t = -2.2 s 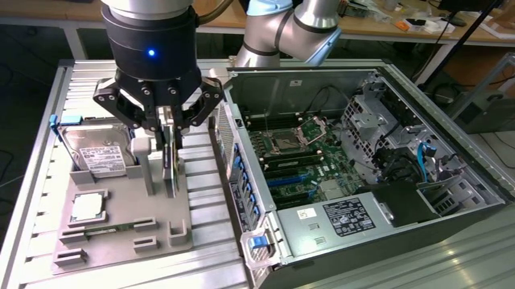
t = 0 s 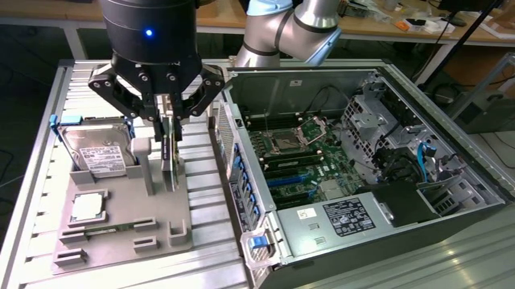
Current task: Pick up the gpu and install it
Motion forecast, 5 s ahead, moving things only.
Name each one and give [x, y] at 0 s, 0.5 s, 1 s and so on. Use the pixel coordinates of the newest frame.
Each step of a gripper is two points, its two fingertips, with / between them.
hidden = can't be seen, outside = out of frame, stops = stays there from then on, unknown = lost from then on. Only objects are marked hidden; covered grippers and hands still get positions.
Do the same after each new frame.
graphics card: [168, 143] [168, 141] [168, 139] [168, 137] [168, 134] [167, 132] [169, 132] [173, 131] [177, 131] [180, 131] [183, 130]
gripper: [177, 135]/[163, 136] [177, 134]/[162, 135] [177, 132]/[162, 133] [176, 130]/[162, 130] [176, 127]/[161, 128] [176, 126]/[161, 127] [177, 126]/[162, 126] [181, 125]/[167, 126] [185, 125]/[171, 126] [188, 125]/[174, 125] [191, 124]/[177, 125]

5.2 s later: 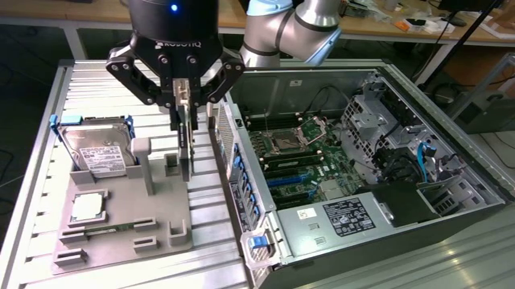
graphics card: [184, 130] [187, 130] [189, 130] [192, 129] [194, 129] [197, 129] [200, 129] [203, 129] [206, 128] [210, 128] [214, 128]
gripper: [192, 124]/[178, 125] [195, 124]/[181, 125] [197, 124]/[183, 125] [199, 124]/[185, 124] [202, 124]/[187, 124] [204, 123]/[189, 124] [206, 123]/[192, 124] [209, 123]/[195, 124] [211, 123]/[197, 123] [215, 123]/[201, 123] [219, 122]/[205, 123]

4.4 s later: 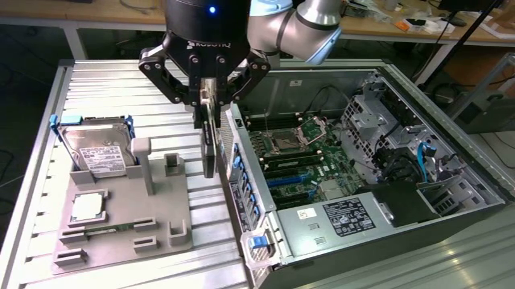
graphics card: [209, 128] [213, 128] [217, 128] [225, 127] [237, 126] [249, 126] [258, 125] [263, 124] [267, 124] [271, 124] [275, 124]
gripper: [214, 123]/[200, 123] [218, 122]/[204, 123] [222, 122]/[208, 123] [227, 122]/[213, 122] [242, 120]/[229, 121] [258, 119]/[246, 119] [262, 119]/[249, 119] [266, 118]/[254, 119] [271, 118]/[259, 118] [275, 117]/[263, 118] [279, 117]/[267, 118]

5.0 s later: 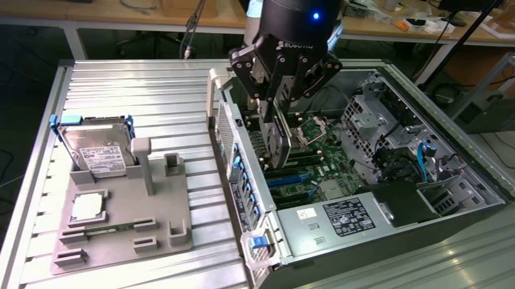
graphics card: [275, 124] [279, 123] [284, 123] [288, 123] [292, 123] [297, 122] [301, 122] [306, 121] [309, 121] [313, 121] [318, 120]
gripper: [279, 117]/[267, 118] [284, 117]/[272, 117] [288, 116]/[276, 117] [292, 116]/[280, 117] [297, 116]/[285, 116] [301, 115]/[290, 116] [305, 115]/[294, 115] [310, 115]/[299, 115] [314, 114]/[303, 115] [318, 114]/[307, 114] [322, 114]/[312, 114]

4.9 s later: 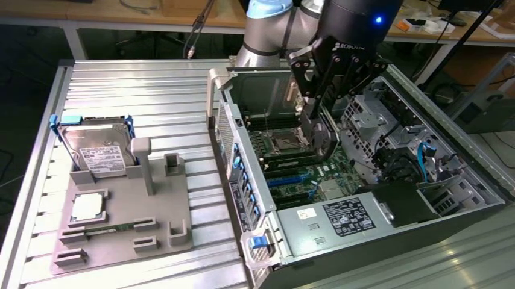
graphics card: [317, 120] [321, 120] [325, 120] [328, 120] [331, 120] stops
gripper: [321, 114]/[311, 114] [326, 113]/[315, 114] [329, 113]/[319, 113] [333, 113]/[323, 113] [336, 112]/[326, 113] stops

